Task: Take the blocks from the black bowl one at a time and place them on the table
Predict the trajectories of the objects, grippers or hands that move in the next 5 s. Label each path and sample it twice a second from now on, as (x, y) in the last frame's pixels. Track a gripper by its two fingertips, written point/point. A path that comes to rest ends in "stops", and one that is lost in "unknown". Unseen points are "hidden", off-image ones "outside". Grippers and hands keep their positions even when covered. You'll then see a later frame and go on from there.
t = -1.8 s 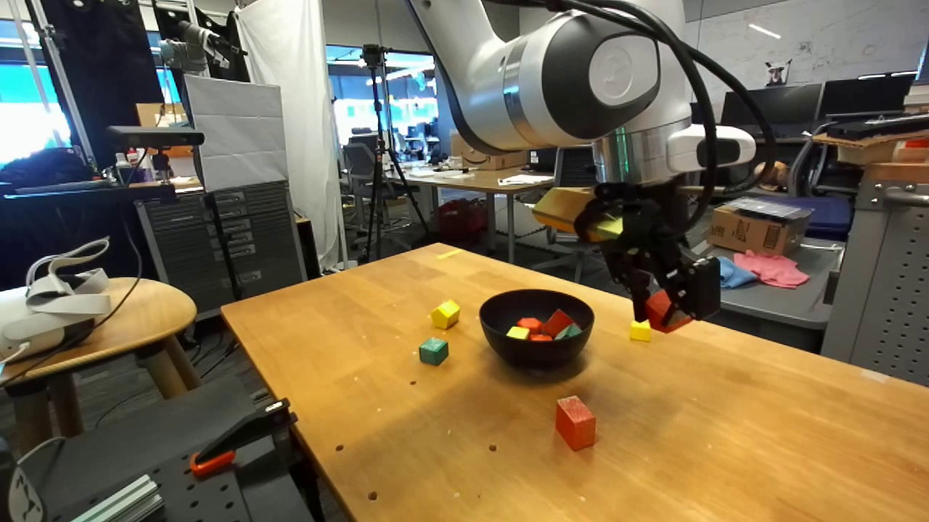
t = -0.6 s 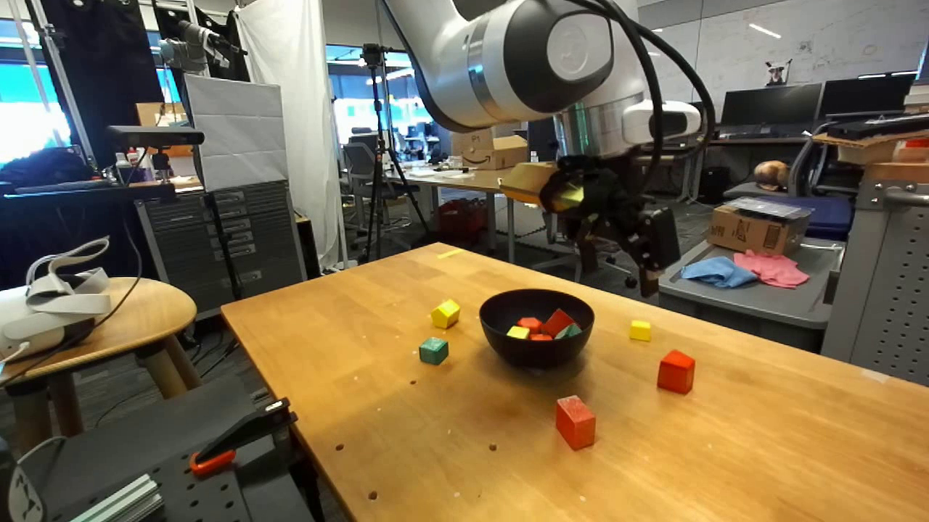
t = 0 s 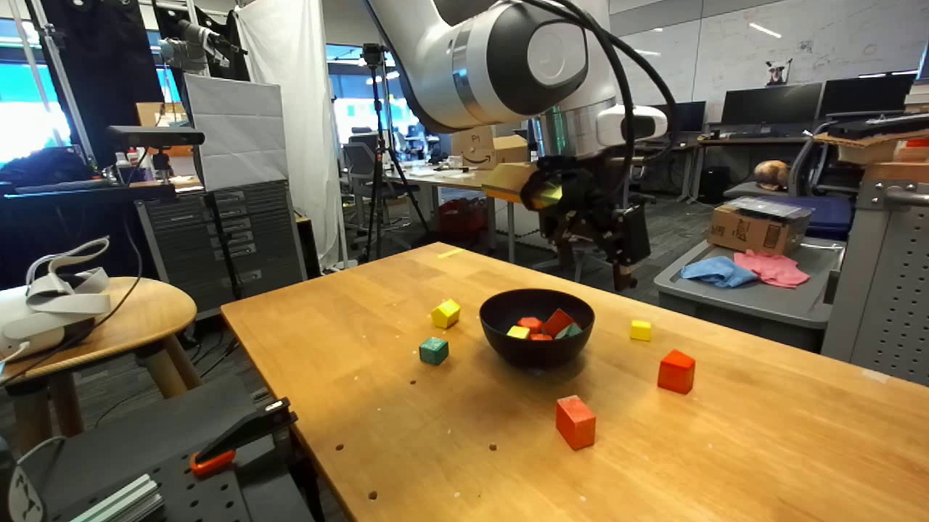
yellow-green cube block: (518, 335) (518, 335) (518, 335) (518, 335) (518, 336) (517, 338) (519, 332) (535, 299) (506, 289) (430, 353) (398, 399)
gripper: (622, 289)/(569, 270) (572, 293)/(525, 279) (564, 305)/(519, 290) (560, 321)/(516, 304) (543, 351)/(501, 332) (536, 348)/(513, 337) (533, 345)/(516, 338) (552, 298)/(534, 295) (533, 277)/(515, 275) (440, 361)/(428, 351) (409, 413)/(401, 389)

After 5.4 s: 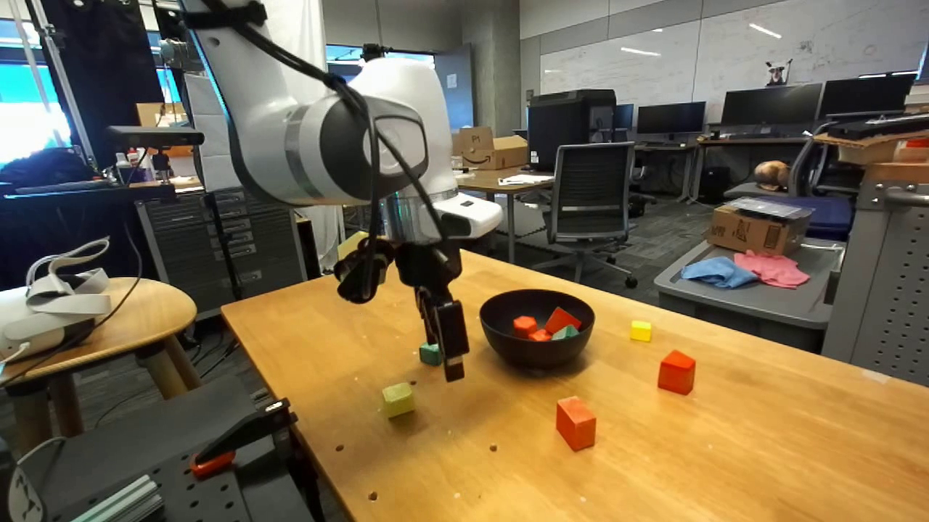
small red-orange block: (524, 326) (524, 326) (524, 326) (524, 326) (524, 326) (524, 326) (523, 322) (523, 321) (525, 323) (524, 322) (504, 304)
teal block: (565, 336) (565, 336) (565, 336) (565, 336) (565, 336) (565, 336) hidden (543, 332) stops
gripper: (453, 377)/(434, 345) (551, 259)/(511, 244) (556, 248)/(515, 235) (535, 273)/(497, 256) (526, 304)/(491, 285) (530, 311)/(496, 291) (537, 327)/(507, 304) (546, 336)/(518, 314) (541, 344)/(521, 325) (543, 343)/(524, 325) (546, 291)/(523, 279)

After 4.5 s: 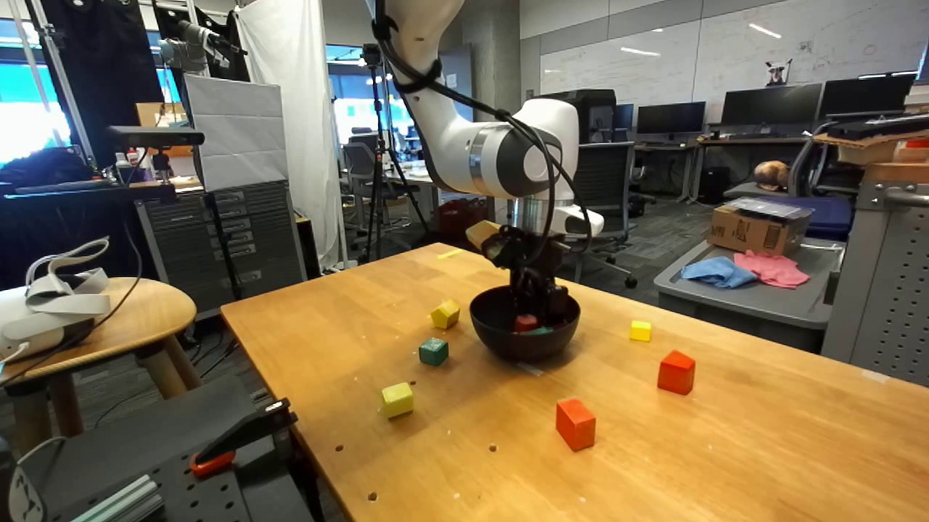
small red-orange block: (525, 323) (506, 305) (486, 287) (468, 272) (476, 287) (482, 288) stops
gripper: (542, 343)/(523, 326) (546, 297)/(523, 284) (516, 238)/(491, 229) (486, 279)/(460, 271) (499, 293)/(473, 285) (521, 272)/(485, 271) (539, 238)/(502, 242) (577, 253)/(533, 255) (547, 284)/(507, 276) (549, 293)/(510, 282) (549, 284)/(510, 271)

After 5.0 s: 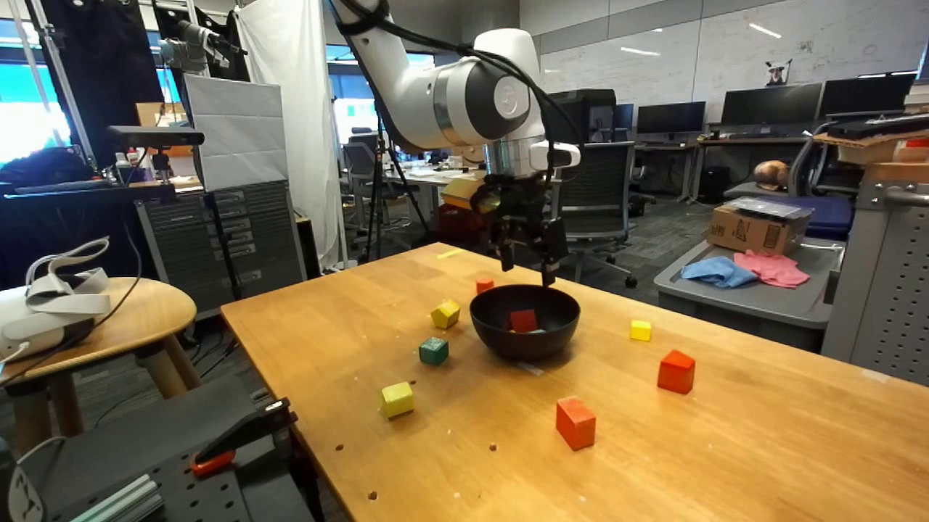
gripper: (549, 284)/(510, 271) (542, 313)/(508, 298) (545, 328)/(511, 313) (546, 324)/(519, 314) (537, 321)/(529, 318) (538, 320)/(530, 317) (543, 289)/(540, 288) (544, 278)/(526, 275) (548, 305)/(520, 294) (529, 329)/(518, 322) (545, 340)/(523, 324)

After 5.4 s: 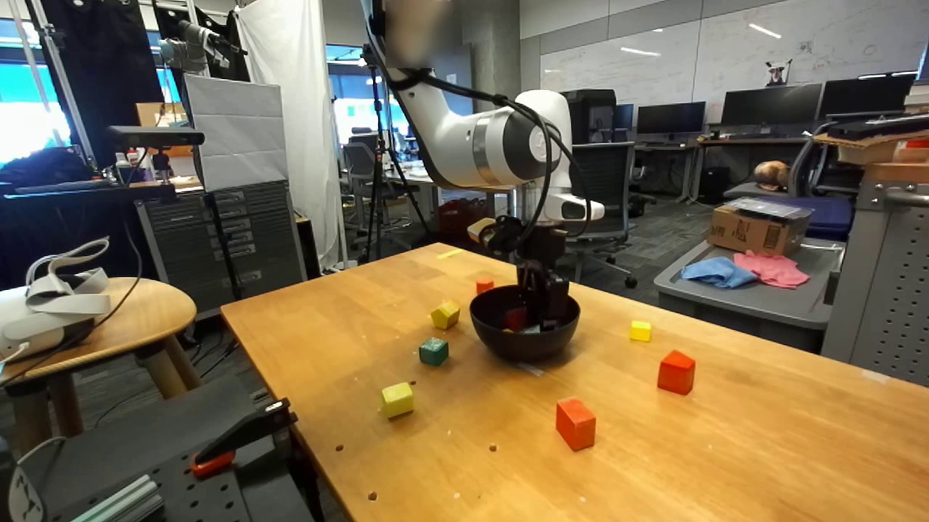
teal block: (536, 332) (542, 304) (549, 276) (549, 244) (549, 277) (549, 287) (549, 287) (549, 287) (549, 287) hidden hidden
gripper: (548, 341)/(534, 330) (550, 341)/(539, 332) (564, 284)/(551, 279) (561, 239)/(548, 237) (558, 276)/(544, 273) (567, 265)/(537, 260) (574, 237)/(542, 237) (575, 276)/(541, 268) (556, 296)/(525, 284) (546, 333)/(523, 320) (535, 343)/(520, 332)

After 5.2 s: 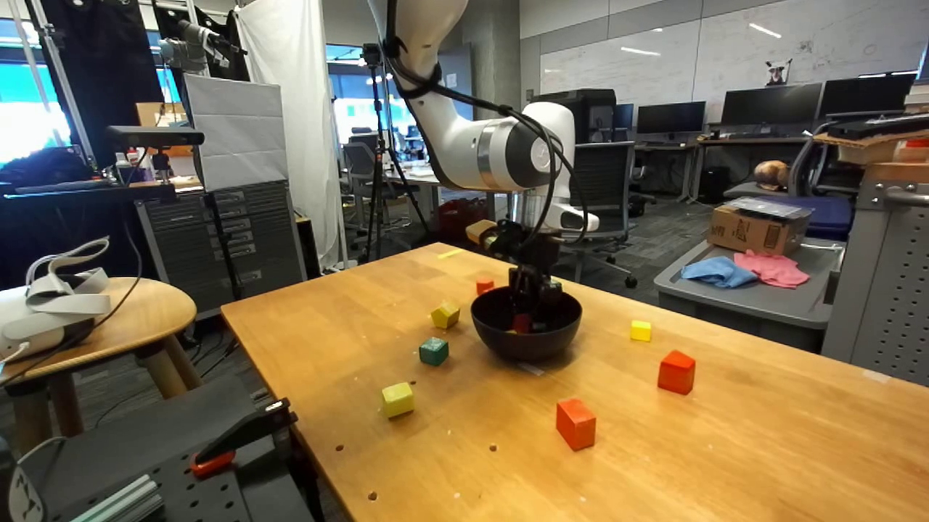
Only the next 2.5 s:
red triangular block: (524, 323) (541, 294) (537, 284) (467, 370) (447, 434) (482, 454)
gripper: (535, 343)/(522, 333) (557, 318)/(543, 309) (546, 296)/(535, 288) (439, 397)/(451, 380) (425, 446)/(450, 424) (471, 491)/(511, 445)

